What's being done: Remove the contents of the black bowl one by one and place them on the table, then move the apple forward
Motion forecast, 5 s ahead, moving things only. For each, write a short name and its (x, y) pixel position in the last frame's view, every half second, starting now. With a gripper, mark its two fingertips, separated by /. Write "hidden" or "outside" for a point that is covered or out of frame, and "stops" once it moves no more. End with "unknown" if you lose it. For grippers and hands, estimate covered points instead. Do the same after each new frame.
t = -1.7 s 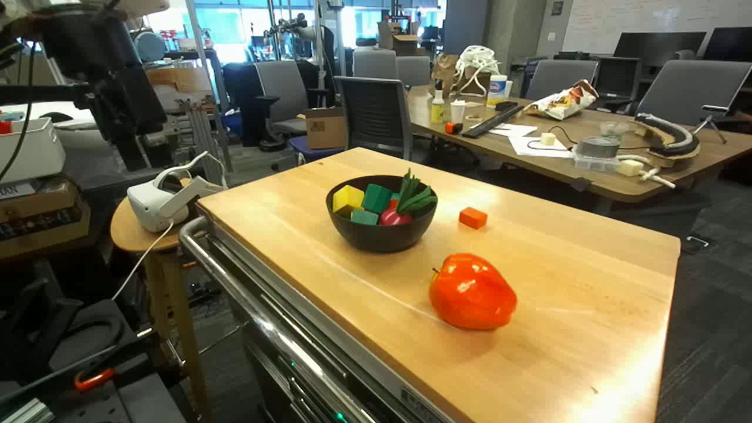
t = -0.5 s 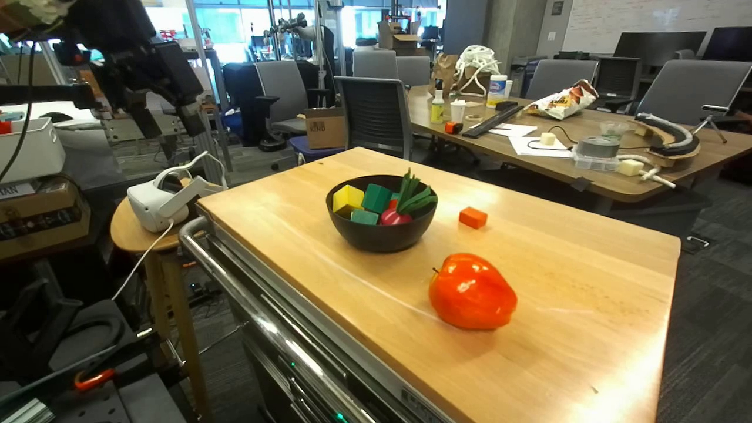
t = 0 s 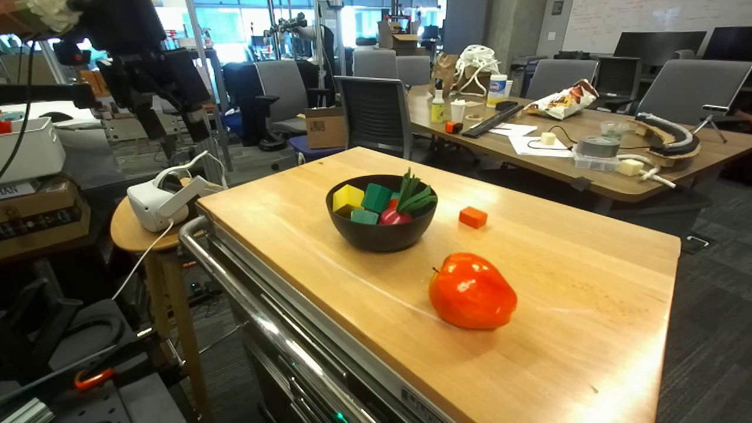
toy radish with green leaves: (403, 206) (403, 206) (403, 206) (403, 206) (403, 206) (403, 206) (402, 207) (399, 202) (381, 183) (362, 164) (346, 148)
gripper: (202, 139)/(162, 139) (285, 106)/(243, 113) (401, 131)/(352, 135) (407, 140)/(358, 142) (419, 167)/(371, 165) (430, 188)/(405, 186) (426, 192)/(426, 192) (415, 178)/(415, 178) (411, 115)/(411, 115) (360, 106)/(360, 106) (348, 121)/(347, 121)

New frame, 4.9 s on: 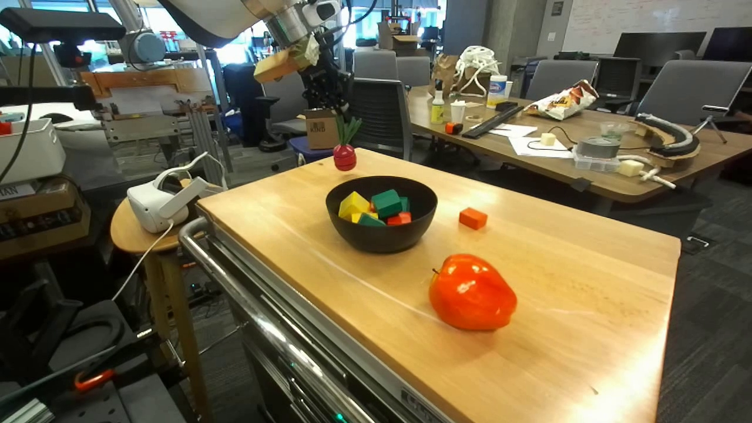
gripper: (348, 120)/(347, 121) (355, 124)/(354, 124) (377, 113)/(357, 123) (415, 64)/(371, 86) (434, 85)/(387, 98) (424, 119)/(389, 108) (423, 130)/(388, 118) (409, 170)/(375, 153) (401, 201)/(369, 179) (395, 228)/(371, 208) (391, 220)/(377, 209)

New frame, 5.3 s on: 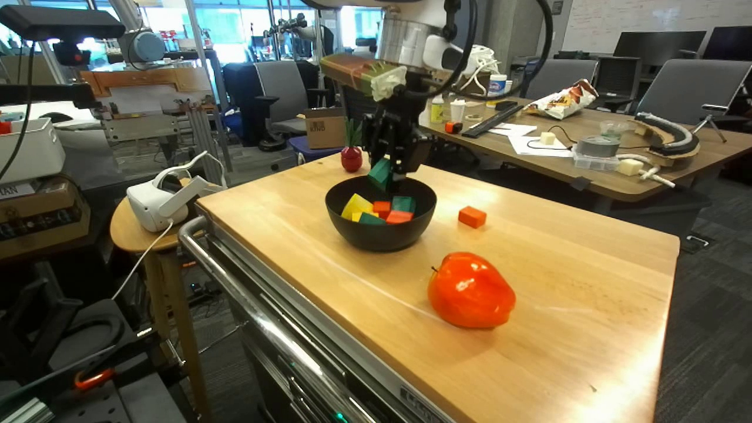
dark green block: (382, 175) (366, 127) (380, 160) (396, 162) (410, 165) (413, 174) (424, 176) stops
gripper: (391, 196)/(376, 186) (381, 139)/(364, 138) (392, 170)/(376, 171) (406, 176)/(391, 176) (423, 177)/(408, 175) (423, 188)/(409, 185) (432, 186)/(409, 180) (435, 151)/(400, 149) (432, 135)/(391, 135) (432, 108)/(401, 110) (474, 69)/(427, 83)

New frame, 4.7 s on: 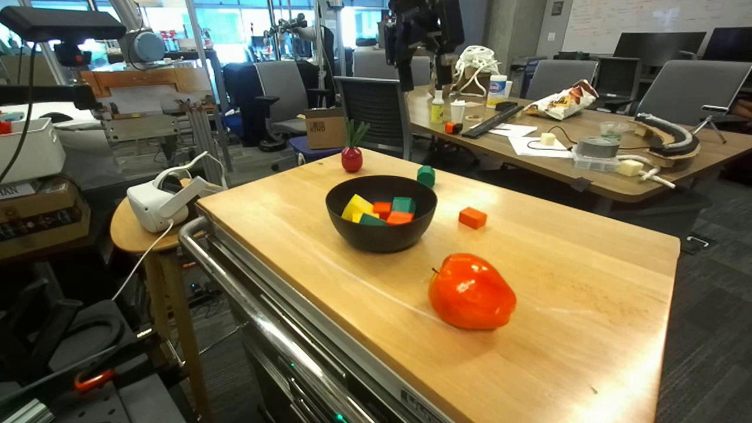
gripper: (446, 86)/(410, 93) (474, 72)/(426, 86) (459, 89)/(411, 100) (442, 128)/(390, 132) (442, 161)/(389, 159) (426, 184)/(376, 179) (412, 211)/(364, 203) (412, 229)/(365, 219) (408, 234)/(375, 225) (397, 224)/(391, 222) (407, 183)/(400, 179)

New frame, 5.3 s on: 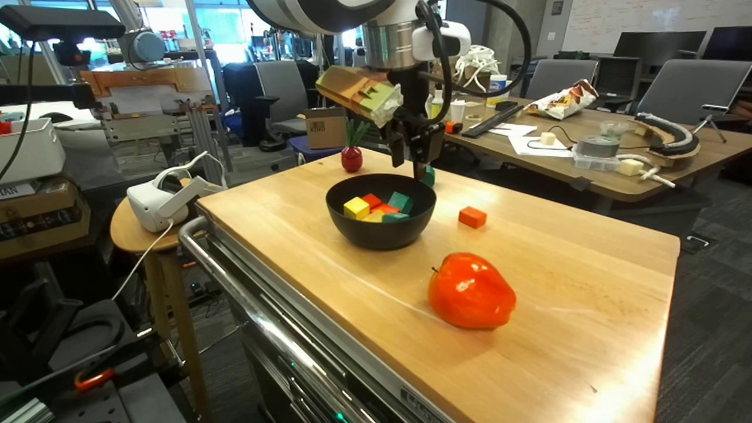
orange block: (385, 215) (385, 214) (388, 214) (392, 213) (396, 198) (377, 175) (349, 149) (328, 167) (320, 182) stops
gripper: (419, 179)/(399, 168) (420, 199)/(386, 181) (418, 223)/(384, 205) (415, 227)/(393, 216) (415, 217)/(399, 209) (401, 119)/(384, 117) (363, 123)/(347, 125) (344, 177)/(330, 177) (339, 182)/(322, 178) (374, 120)/(343, 117) (464, 81)/(418, 93)

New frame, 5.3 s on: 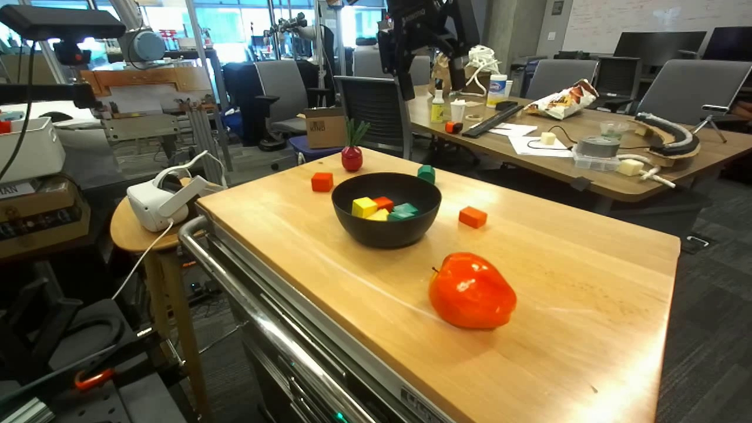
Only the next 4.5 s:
gripper: (459, 90)/(412, 101) (452, 154)/(399, 150) (441, 168)/(389, 161) (407, 204)/(354, 194) (403, 218)/(352, 206) (420, 218)/(368, 208) (418, 231)/(367, 222) (403, 236)/(371, 230) (398, 205)/(395, 204) (412, 189)/(390, 183)

